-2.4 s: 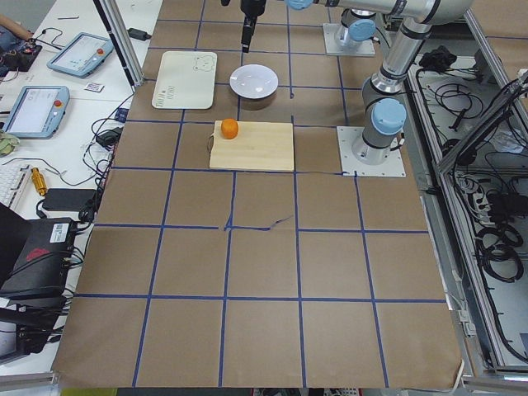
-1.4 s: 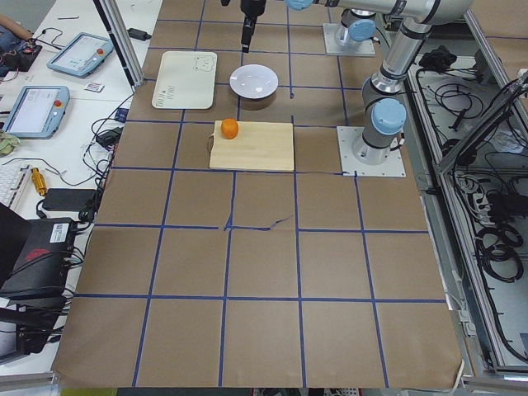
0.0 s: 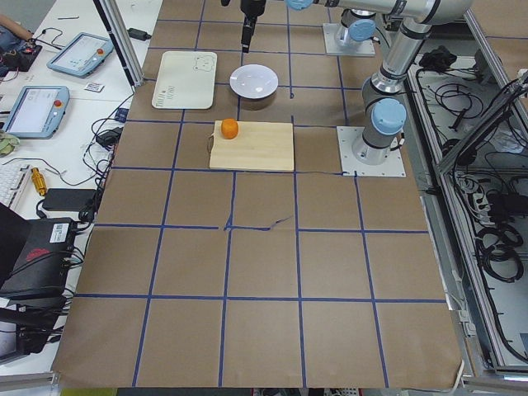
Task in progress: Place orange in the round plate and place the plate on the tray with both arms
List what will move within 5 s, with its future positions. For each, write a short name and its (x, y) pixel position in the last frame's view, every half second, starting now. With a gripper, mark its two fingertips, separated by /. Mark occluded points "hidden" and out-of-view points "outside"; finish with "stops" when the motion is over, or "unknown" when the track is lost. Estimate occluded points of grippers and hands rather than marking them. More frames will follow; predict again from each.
robot's left gripper: (246, 54)/(250, 38) (246, 54)/(251, 39) (246, 55)/(251, 39) (246, 55)/(251, 39) (247, 55)/(251, 39) (245, 66)/(249, 50) (245, 96)/(247, 79) (245, 118)/(246, 101) (237, 131)/(237, 115) (235, 137)/(234, 121) (231, 139)/(230, 124)

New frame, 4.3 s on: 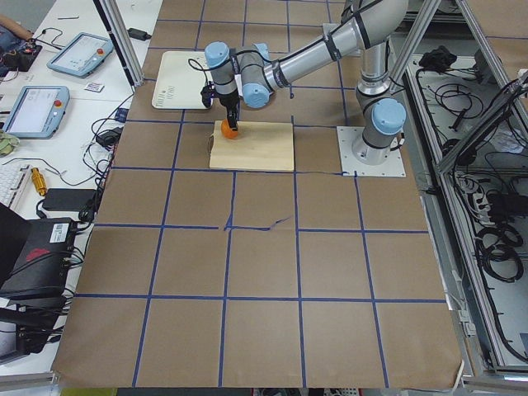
orange: (229, 129) (228, 124) (226, 118) (227, 112) (240, 100) (253, 87) (258, 82) stops
robot's left gripper: (236, 135)/(236, 119) (232, 139)/(231, 123) (229, 137)/(228, 125) (228, 111)/(226, 99) (246, 81)/(244, 70) (257, 88)/(256, 77) (248, 83)/(246, 68) (228, 71)/(227, 55) (249, 59)/(247, 43) (246, 56)/(245, 39) (245, 55)/(244, 39)
robot's right gripper: outside outside outside outside outside outside outside (247, 15)/(251, 7) (244, 42)/(249, 35) (248, 67)/(252, 65) (249, 70)/(253, 69)

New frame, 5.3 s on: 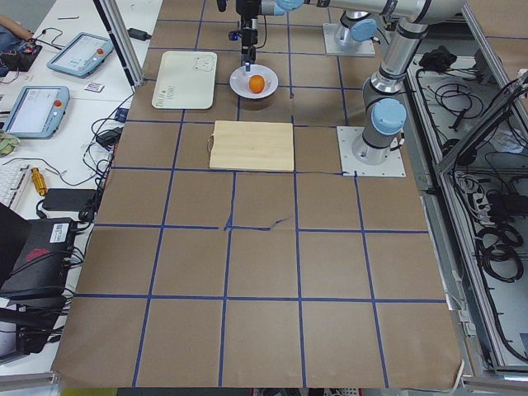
orange: (257, 83) (250, 83) (244, 83) (231, 73) (215, 60) (198, 55) (177, 64) (174, 71) (181, 74) (188, 75) (188, 76)
white round plate: (254, 81) (253, 81) (251, 81) (239, 73) (222, 62) (203, 59) (183, 68) stops
robot's right gripper: (249, 73)/(253, 72) (251, 78)/(254, 77) (253, 79)/(253, 79) (246, 69)/(247, 69) (226, 55)/(226, 55) (195, 56)/(196, 56) (192, 64)/(192, 64) (187, 60)/(191, 59) (187, 41)/(192, 35) (207, 10)/outside outside

